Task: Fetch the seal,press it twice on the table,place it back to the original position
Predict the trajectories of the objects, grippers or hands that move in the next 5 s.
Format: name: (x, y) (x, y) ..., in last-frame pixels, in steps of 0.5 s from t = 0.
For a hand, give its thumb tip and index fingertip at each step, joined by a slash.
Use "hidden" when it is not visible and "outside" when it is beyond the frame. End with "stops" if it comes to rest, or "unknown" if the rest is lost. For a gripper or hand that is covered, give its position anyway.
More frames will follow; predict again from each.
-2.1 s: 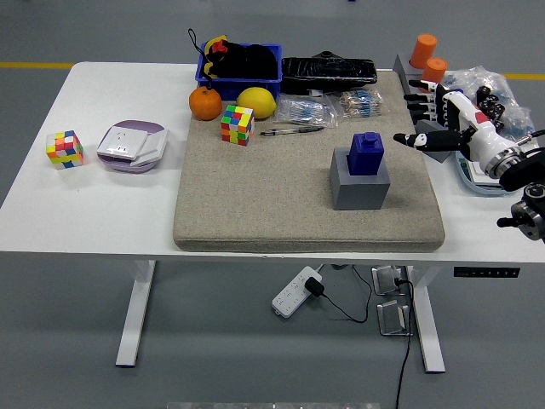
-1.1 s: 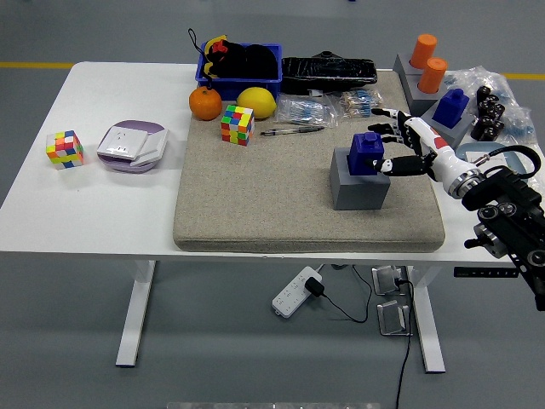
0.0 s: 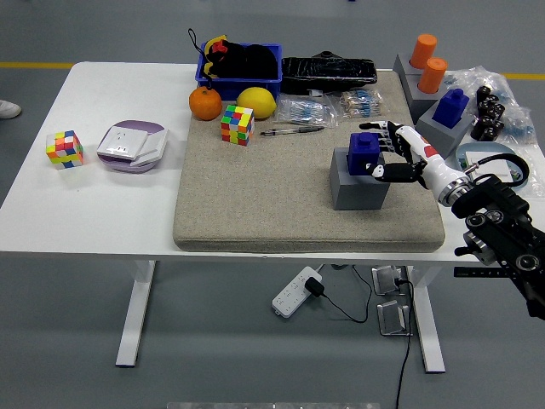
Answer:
blue square seal with knob: (364, 155) (366, 149) (379, 133) (417, 136) (424, 167) (410, 189) (409, 190) (405, 168) (394, 136) (364, 141) (359, 150)
right robot hand: (366, 167)/(360, 126) (370, 159)/(364, 122) (384, 144)/(379, 105) (421, 148)/(418, 109) (427, 176)/(427, 141) (414, 198)/(411, 164) (411, 199)/(409, 165) (408, 180)/(405, 143) (399, 149)/(394, 110) (370, 153)/(360, 114) (364, 159)/(353, 124)

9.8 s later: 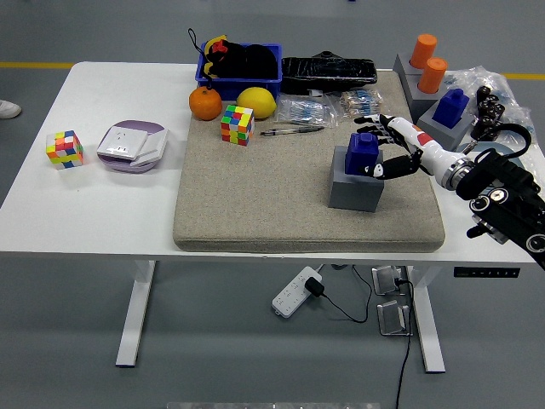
right robot hand: (364, 170)/(355, 121) (357, 163)/(364, 105) (391, 125)/(409, 78) (475, 83)/(488, 64) (508, 73)/(517, 62) (519, 72)/(534, 55) (513, 82)/(528, 65) (508, 96)/(523, 74) (506, 99)/(521, 78) stops

